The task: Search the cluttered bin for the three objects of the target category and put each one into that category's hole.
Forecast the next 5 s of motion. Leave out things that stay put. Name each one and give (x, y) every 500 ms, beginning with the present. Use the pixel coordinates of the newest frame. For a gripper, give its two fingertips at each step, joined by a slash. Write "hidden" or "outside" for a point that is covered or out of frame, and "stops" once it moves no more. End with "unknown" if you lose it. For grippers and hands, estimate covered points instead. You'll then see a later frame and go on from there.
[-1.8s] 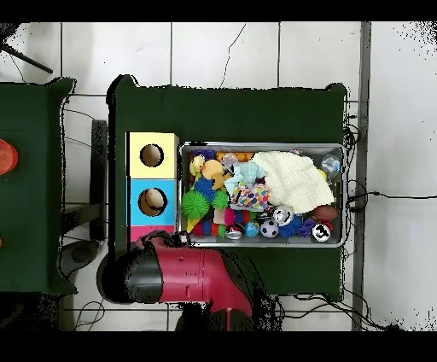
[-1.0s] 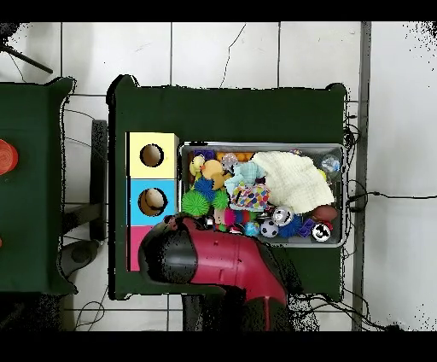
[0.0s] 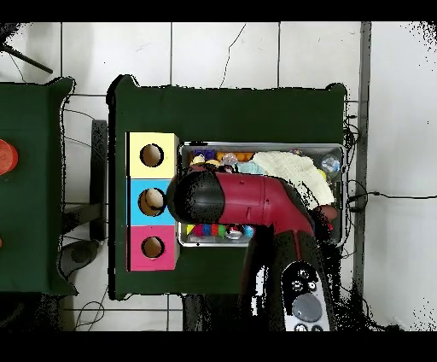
gripper: (204, 171)/(219, 169) (192, 154)/(208, 152) (189, 132)/(204, 130) (213, 125)/(229, 123) (246, 124)/(262, 125) (258, 127)/(274, 128) (247, 134)/(262, 134) (230, 134)/(245, 133) (217, 140)/(231, 138) (214, 136)/(228, 135) (217, 135)/(232, 134)

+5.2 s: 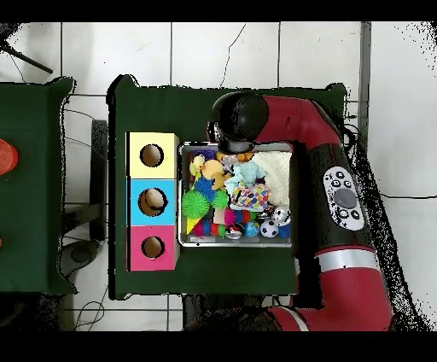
gripper: (220, 136)/(235, 134) (231, 130)/(246, 129) (246, 128)/(261, 127) (243, 140)/(258, 139) (236, 152)/(250, 150) (232, 155)/(246, 153) (229, 156)/(242, 154) (220, 162)/(234, 159) (212, 162)/(225, 159) (210, 163)/(223, 160) (213, 159)/(226, 156)

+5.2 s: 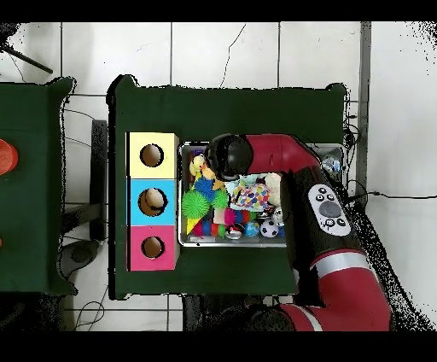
gripper: (215, 156)/(229, 153) (222, 151)/(235, 149) (233, 149)/(233, 149) (235, 149)/(235, 149) (228, 150)/(242, 148) (227, 153)/(240, 150) (223, 159)/(236, 156) (223, 160)/(233, 159) (228, 159)/(229, 159) stops

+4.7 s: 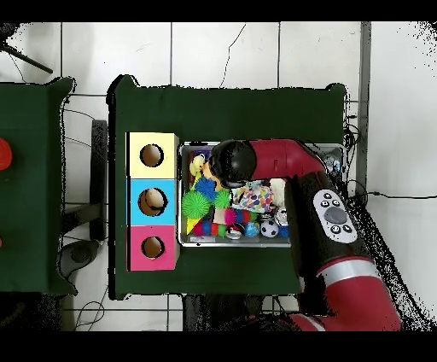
gripper: (227, 162)/(228, 162) (228, 163)/(229, 162) (221, 180)/(222, 179) (200, 207)/(201, 206) (176, 235)/(177, 234) (167, 246)/(168, 245) (166, 247)/(167, 247) (165, 251)/(166, 251) (167, 261)/(168, 261) (166, 244)/(167, 244) (167, 223)/(168, 223)

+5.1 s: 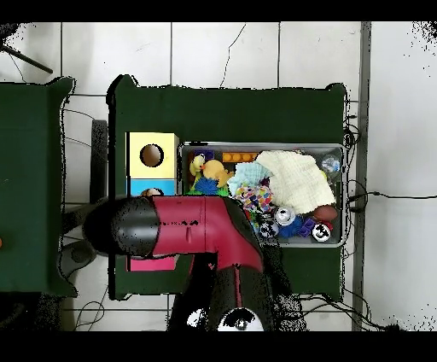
gripper: (167, 216)/(168, 216) (169, 187)/(171, 187) (171, 172)/(173, 172) (163, 159)/(164, 159) (141, 157)/(142, 157) (127, 140)/(129, 140) (129, 137)/(130, 137) (138, 151)/(139, 152) (141, 165)/(142, 165) (137, 175)/(138, 175) (135, 173)/(136, 173)

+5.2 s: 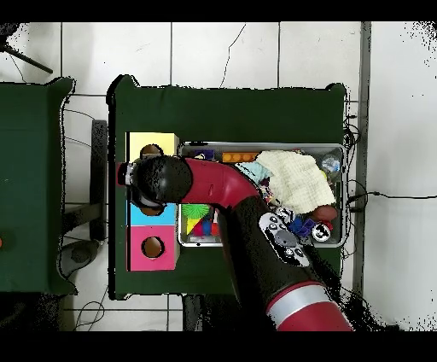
gripper: (137, 174)/(138, 175) (143, 173)/(144, 173) (145, 173)/(146, 173) (140, 183)/(142, 184) (140, 189)/(141, 190) (149, 196)/(150, 196) (155, 192)/(156, 192) (154, 195)/(155, 195) (145, 200)/(147, 200) stops

